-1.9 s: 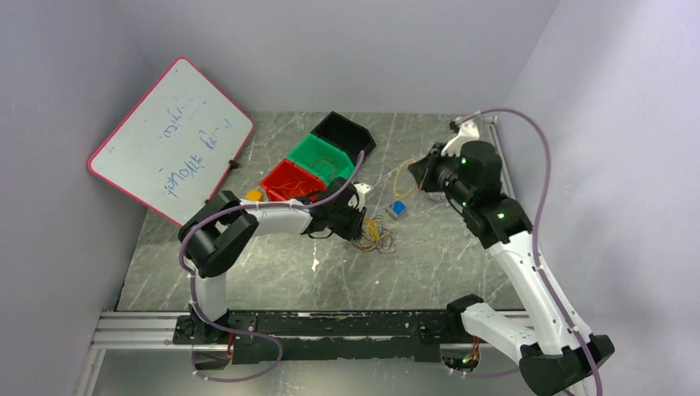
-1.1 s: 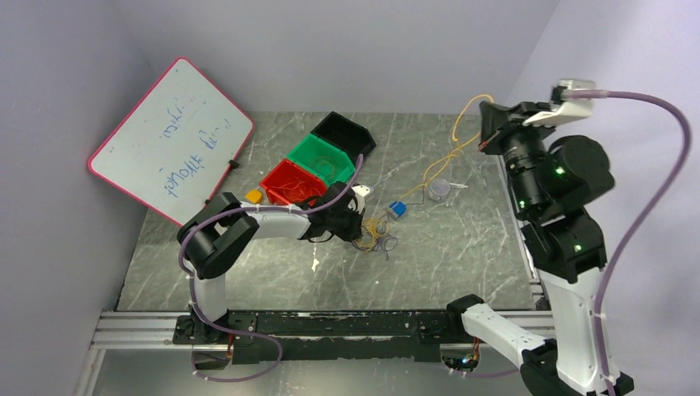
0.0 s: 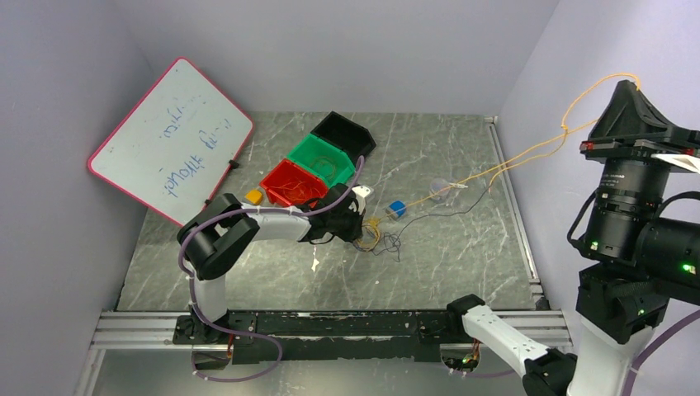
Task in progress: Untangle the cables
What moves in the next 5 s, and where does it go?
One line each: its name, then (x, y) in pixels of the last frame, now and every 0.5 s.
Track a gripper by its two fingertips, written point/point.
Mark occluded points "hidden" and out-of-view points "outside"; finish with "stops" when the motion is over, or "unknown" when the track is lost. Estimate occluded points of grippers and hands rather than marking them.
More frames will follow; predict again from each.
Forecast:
yellow cable: (518, 160) (542, 170) (553, 169) (554, 170) (463, 168) (440, 172) (438, 169) (439, 166) (440, 162) (456, 154) (459, 161)
dark purple cable: (395, 231) (399, 230) (400, 233) (398, 233) (383, 235) (380, 236) stops
robot's left gripper: (360, 235)/(361, 235) (359, 234)/(360, 234) (359, 233)/(359, 233) (355, 231)/(356, 231) (344, 211)/(365, 225) (359, 190)/(377, 212) (400, 181)/(411, 205) (435, 191)/(443, 212) (439, 209)/(439, 210) (410, 240)/(410, 240) (382, 224)/(394, 238)
robot's right gripper: (628, 78)/(628, 78) (667, 85)/(667, 85) (695, 91)/(696, 91) (698, 86)/outside (505, 85)/(505, 85) (469, 102)/(470, 102) (466, 101)/(466, 101) (466, 101)/(466, 101) (470, 102)/(470, 102) (497, 91)/(497, 91) (497, 100)/(498, 100)

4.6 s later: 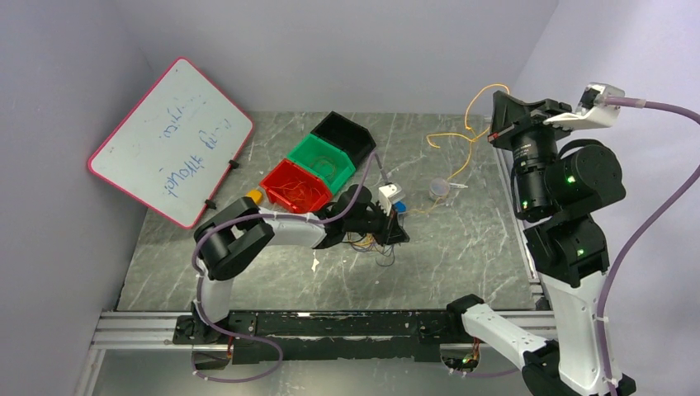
yellow cable: (458, 153) (459, 163) (461, 170) (460, 175) (444, 186) (420, 208) (412, 223) (413, 225) (413, 227) (418, 217) (422, 210)
robot's left gripper: (409, 240)/(409, 240) (380, 220)/(393, 235) (373, 213)/(391, 231) (379, 214)/(390, 223) (381, 204)/(382, 204) (385, 187)/(386, 188) (384, 196)/(384, 196) (387, 198)/(387, 199) (388, 206)/(388, 206) (382, 213)/(392, 224) (377, 233)/(380, 236)
robot's right gripper: (498, 91)/(498, 91) (496, 103)/(496, 103) (499, 117)/(499, 117) (499, 127)/(499, 127) (486, 140)/(486, 140) (453, 176)/(457, 178) (440, 167)/(462, 179) (409, 183)/(418, 203) (400, 181)/(401, 186) (408, 174)/(408, 174) (417, 163)/(417, 164)

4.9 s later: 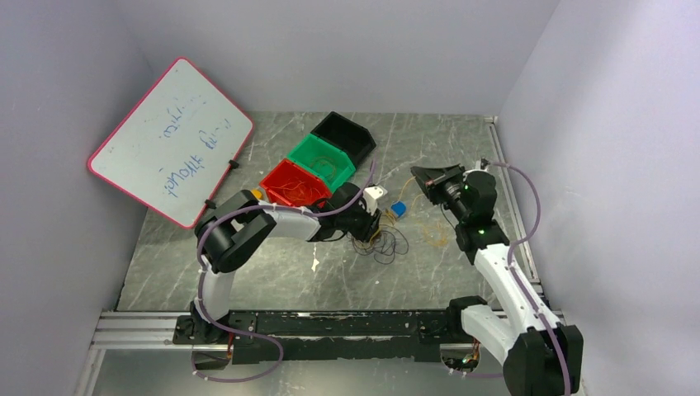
yellow cable: (421, 213) (429, 196) (474, 184) (497, 190) (477, 190) (466, 188) (458, 188) (454, 190) stops
yellow cable: (375, 233) (370, 237) (369, 241) (364, 243) (357, 243) stops
dark purple cable: (381, 242) (375, 247) (372, 249) (367, 251) stops
black bin: (345, 138) (345, 138) (345, 138) (345, 138) (345, 138) (345, 138) (345, 138) (345, 138) (345, 138) (350, 149) (360, 167)
thin orange cable: (325, 167) (325, 167) (325, 167) (325, 167) (325, 167) (325, 167) (325, 167) (325, 167) (325, 167) (324, 174) (324, 182)
robot's left gripper: (376, 232)/(381, 237) (376, 237)/(376, 237) (371, 239)/(371, 240) (362, 238)/(369, 243) (344, 208)/(364, 222) (323, 153)/(346, 154) (291, 165)/(313, 155) (289, 169)/(307, 155) (291, 173)/(306, 162) (295, 173)/(304, 168) (298, 172)/(305, 171)
robot's right gripper: (414, 168)/(414, 169) (445, 139)/(446, 139) (489, 118)/(489, 118) (507, 116)/(508, 116) (470, 114)/(470, 114) (461, 115)/(461, 115) (459, 127)/(460, 127) (457, 133)/(457, 133) (457, 136)/(457, 136) stops

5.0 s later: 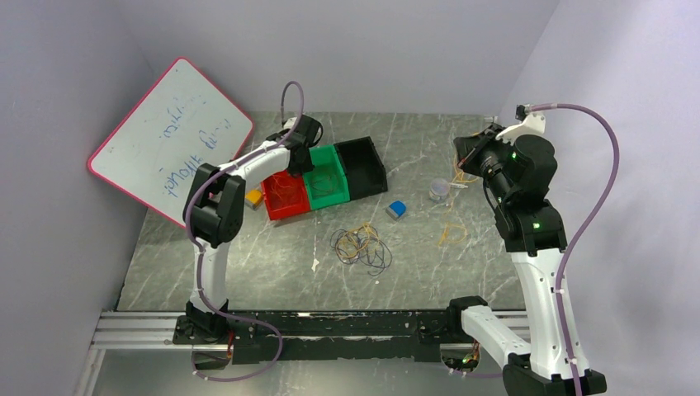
yellow cable: (455, 195) (450, 172) (432, 157) (401, 129) (367, 138) (365, 162) (364, 169) (364, 180) stops
robot's left gripper: (298, 172)/(305, 171) (296, 163)/(314, 161) (262, 158)/(282, 154) (235, 176)/(266, 172) (232, 182)/(262, 179) (232, 183)/(262, 180) (234, 184)/(262, 182) (235, 184)/(263, 182) (237, 184)/(267, 183) (248, 182)/(279, 184) (283, 191)/(310, 196)
robot's right gripper: (458, 139)/(458, 139) (451, 124)/(451, 124) (434, 91)/(434, 91) (383, 72)/(383, 72) (367, 86)/(368, 85) (360, 135)/(360, 135) (353, 155)/(353, 155) (354, 164)/(355, 164) (351, 169)/(358, 168) (358, 155)/(370, 154) (368, 196)/(381, 195)

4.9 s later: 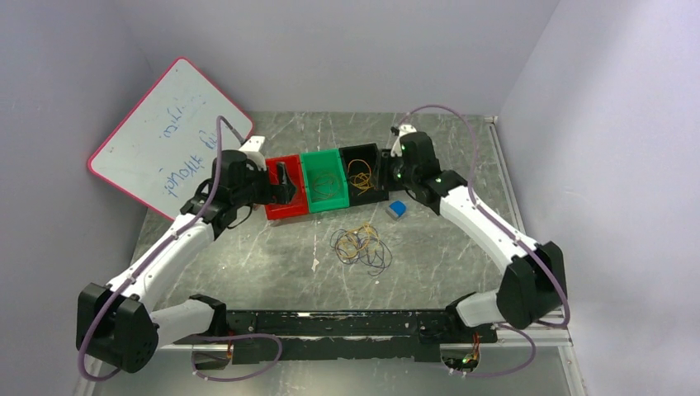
yellow cable: (355, 242) (355, 242) (355, 242) (355, 242) (357, 233) (370, 199) (389, 166) (406, 147) (393, 149) (361, 166) (360, 163)
robot's left gripper: (269, 186)/(297, 189) (313, 218)/(339, 225) (317, 222)/(343, 229) (319, 223)/(344, 230) (332, 233)/(348, 238) (342, 237)/(348, 239) (344, 238)/(346, 239) (337, 231)/(350, 236) (322, 201)/(341, 206) (272, 190)/(293, 192) (250, 182)/(273, 183)
robot's right gripper: (370, 180)/(382, 179) (364, 221)/(375, 219) (364, 238)/(374, 238) (363, 237)/(366, 238) (369, 221)/(369, 221) (385, 170)/(385, 170) (427, 124)/(427, 124) (436, 121)/(436, 121) (388, 134)/(389, 134) (366, 139)/(367, 139) (364, 140)/(365, 140)

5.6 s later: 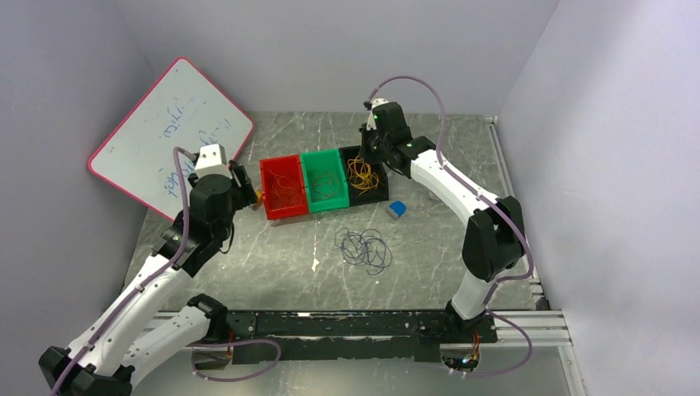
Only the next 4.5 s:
thin orange cable: (325, 185) (325, 185) (325, 185) (325, 185) (325, 185) (325, 185) (325, 185) (325, 185) (325, 150) (303, 133)
robot's left gripper: (222, 184)/(247, 178) (216, 183)/(238, 175) (218, 173)/(241, 168) (226, 171)/(255, 167) (270, 156)/(296, 159) (319, 172)/(335, 174) (323, 183)/(336, 184) (329, 189)/(332, 189) (325, 156)/(325, 156) (296, 124)/(297, 124)
robot's right gripper: (361, 154)/(361, 154) (359, 160)/(359, 160) (354, 172)/(354, 171) (359, 162)/(373, 159) (374, 173)/(386, 170) (393, 191)/(406, 191) (396, 192)/(409, 192) (397, 195)/(410, 195) (397, 190)/(410, 190) (396, 189)/(409, 188)

